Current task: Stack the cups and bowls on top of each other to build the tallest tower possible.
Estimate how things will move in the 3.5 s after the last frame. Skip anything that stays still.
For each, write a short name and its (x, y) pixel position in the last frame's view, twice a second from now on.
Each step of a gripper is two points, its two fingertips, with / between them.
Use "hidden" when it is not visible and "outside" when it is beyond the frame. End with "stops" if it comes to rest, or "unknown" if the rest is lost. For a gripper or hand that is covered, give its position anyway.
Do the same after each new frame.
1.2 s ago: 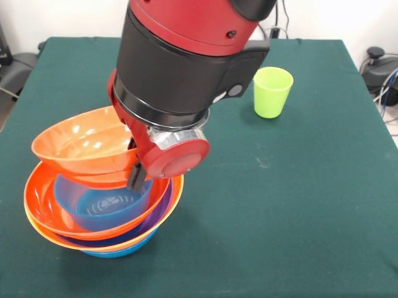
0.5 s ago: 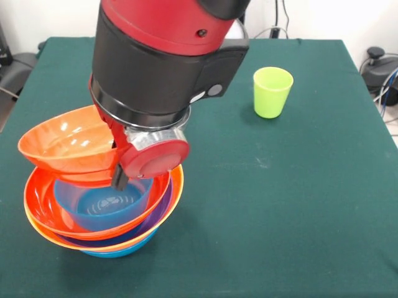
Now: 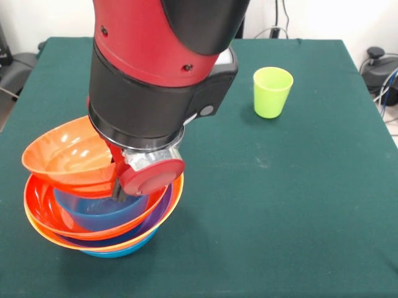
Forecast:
orange plastic bowl: (101, 155) (99, 160) (94, 168) stops
gripper: (115, 192)/(115, 192) (115, 197)/(115, 197) (109, 215)/(102, 201) (108, 226)/(92, 194) (112, 228)/(96, 195) (105, 222)/(89, 188) (121, 205)/(102, 170) (176, 125)/(155, 92)

